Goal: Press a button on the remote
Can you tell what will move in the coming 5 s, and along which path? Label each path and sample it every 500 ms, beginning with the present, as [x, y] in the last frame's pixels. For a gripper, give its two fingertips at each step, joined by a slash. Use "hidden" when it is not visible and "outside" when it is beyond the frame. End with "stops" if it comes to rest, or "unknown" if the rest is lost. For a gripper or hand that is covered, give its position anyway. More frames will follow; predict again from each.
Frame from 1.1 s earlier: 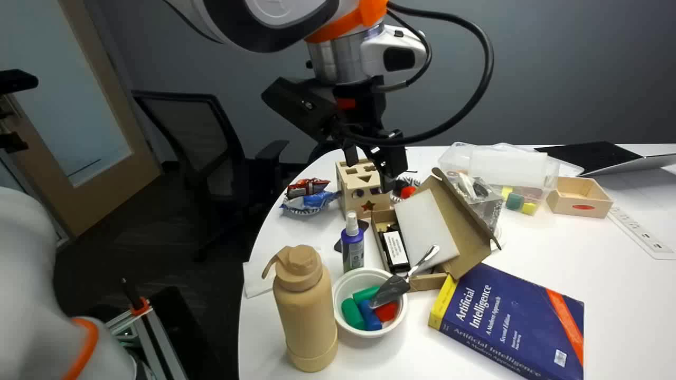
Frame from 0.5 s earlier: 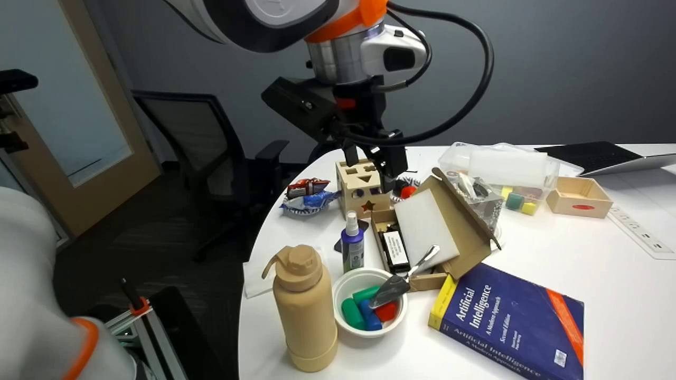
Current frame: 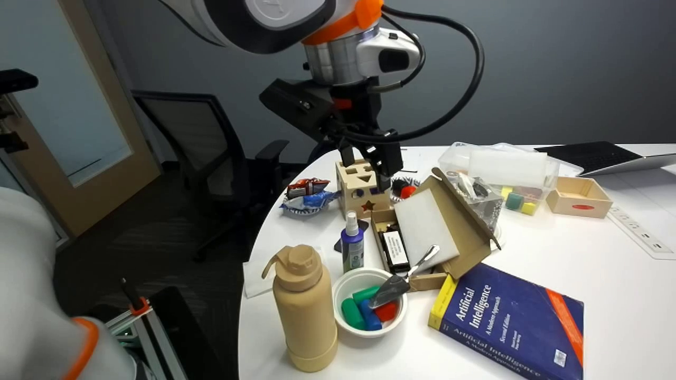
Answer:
gripper: [385, 189]/[351, 167] [346, 184]/[317, 170] [331, 191]/[304, 179] [333, 196]/[310, 186] [336, 203]/[328, 199] [345, 210]/[345, 209] [346, 218]/[346, 218] [350, 219]/[350, 219] [349, 222]/[349, 222] [351, 222]/[350, 222] [358, 224]/[358, 224]

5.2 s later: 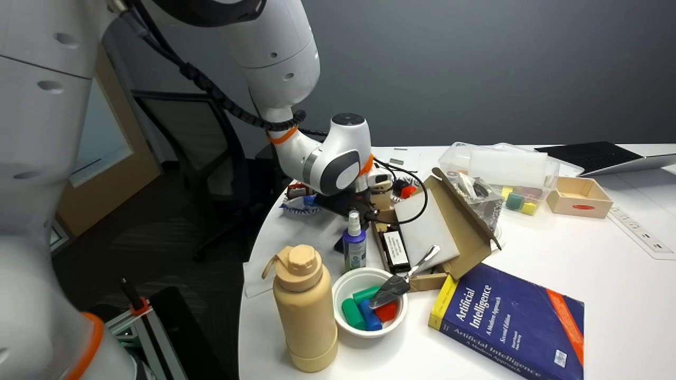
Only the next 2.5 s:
gripper: [359, 227]/[359, 227] [359, 228]/[358, 228] [360, 228]/[360, 228] [358, 224]/[357, 224] [359, 204]/[358, 204] [364, 188]/[354, 186]

